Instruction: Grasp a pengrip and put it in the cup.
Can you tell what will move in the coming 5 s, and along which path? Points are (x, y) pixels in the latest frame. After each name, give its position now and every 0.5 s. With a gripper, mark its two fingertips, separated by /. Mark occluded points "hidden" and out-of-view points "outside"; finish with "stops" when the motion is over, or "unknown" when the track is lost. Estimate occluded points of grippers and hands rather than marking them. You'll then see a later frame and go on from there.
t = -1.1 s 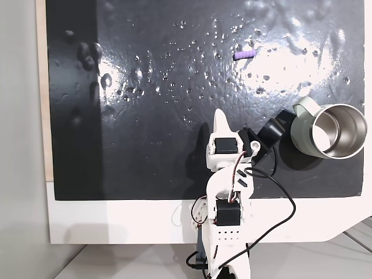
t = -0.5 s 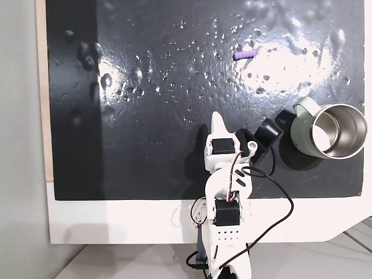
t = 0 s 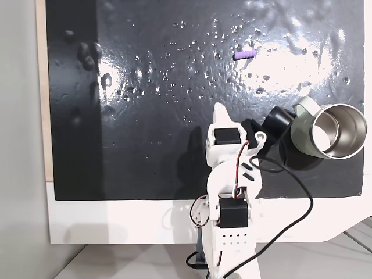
purple pengrip: (245, 55) (245, 55) (245, 55) (245, 55) (245, 55) (245, 57) (255, 65) (269, 75) (284, 84) (327, 132) (353, 161)
gripper: (221, 105)/(221, 105) (232, 84)/(233, 83) (244, 65)/(246, 41) (249, 67)/(249, 43) (249, 64)/(249, 43) (250, 63)/(250, 61) (255, 40)/(255, 39) (256, 42)/(256, 41) (291, 85)/(292, 83) (330, 146)/(330, 145) (371, 157)/(371, 156)

